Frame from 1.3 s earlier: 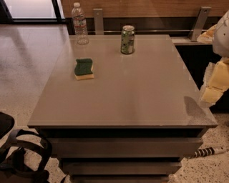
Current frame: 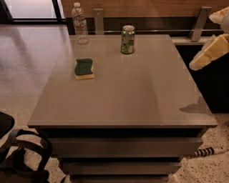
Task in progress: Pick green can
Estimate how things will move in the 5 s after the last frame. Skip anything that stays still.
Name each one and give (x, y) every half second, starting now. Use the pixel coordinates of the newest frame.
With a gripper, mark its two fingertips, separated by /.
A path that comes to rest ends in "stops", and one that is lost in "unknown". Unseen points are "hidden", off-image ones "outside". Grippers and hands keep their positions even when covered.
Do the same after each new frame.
robot gripper: (191, 67)/(210, 17) (174, 52)/(199, 10) (165, 48)/(190, 7) (155, 43)/(179, 7) (146, 39)/(169, 8) (136, 43)/(157, 15) (129, 46)/(150, 22) (123, 48)/(143, 27) (120, 47)/(135, 31) (118, 45)/(129, 34) (116, 44)/(127, 34)

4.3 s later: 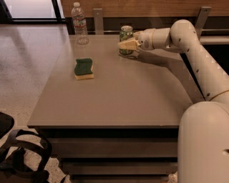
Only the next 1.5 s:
green soda can: (126, 40) (124, 40) (122, 40) (121, 40)
robot gripper: (118, 45)/(130, 34) (117, 45)/(128, 34) (115, 44)/(125, 34) (114, 44)/(124, 34)

